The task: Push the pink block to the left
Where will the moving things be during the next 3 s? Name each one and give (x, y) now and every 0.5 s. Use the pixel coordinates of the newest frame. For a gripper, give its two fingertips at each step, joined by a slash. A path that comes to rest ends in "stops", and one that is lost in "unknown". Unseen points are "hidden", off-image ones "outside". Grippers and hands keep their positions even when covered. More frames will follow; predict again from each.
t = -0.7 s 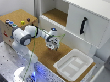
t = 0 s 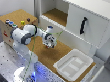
small pinkish-red block: (47, 47) (47, 46) (46, 46) hidden (45, 43) hidden hidden
gripper: (49, 46)/(49, 46) (49, 46)/(49, 46) (48, 44)/(48, 44) (44, 42)/(44, 42) (44, 42)/(44, 42) (46, 42)/(46, 42) (45, 40)/(45, 40)

